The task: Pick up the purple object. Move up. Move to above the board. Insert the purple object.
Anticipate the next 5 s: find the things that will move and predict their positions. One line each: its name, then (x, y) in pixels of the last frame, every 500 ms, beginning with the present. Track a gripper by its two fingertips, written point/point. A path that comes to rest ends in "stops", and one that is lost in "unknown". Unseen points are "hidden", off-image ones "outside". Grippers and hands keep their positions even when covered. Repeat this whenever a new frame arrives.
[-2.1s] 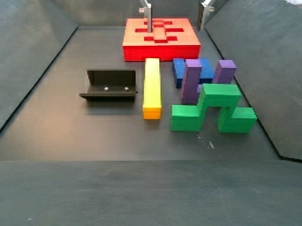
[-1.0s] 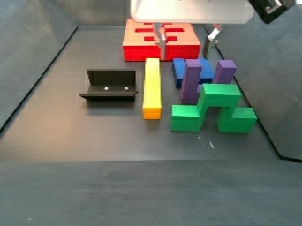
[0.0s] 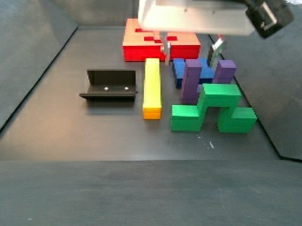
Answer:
purple U-shaped block: (208, 84) (208, 84) (203, 84) (203, 84) (203, 82) (203, 80) (211, 54) (214, 23) (211, 1) hidden hidden
gripper: (167, 63)/(206, 65) (167, 70)/(203, 72) (174, 72)/(197, 73) (178, 73)/(195, 74) (178, 73)/(195, 73) (178, 73)/(195, 74) (181, 53)/(199, 54) outside outside outside outside

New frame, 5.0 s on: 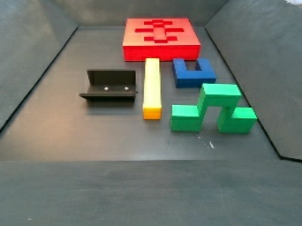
purple U-shaped block: hidden hidden (161, 4) (157, 8) (158, 10) (157, 11) (158, 11) (158, 10) (158, 10) (158, 12) (159, 15)
gripper: outside outside outside outside outside outside outside outside outside outside (143, 4)/(154, 5)

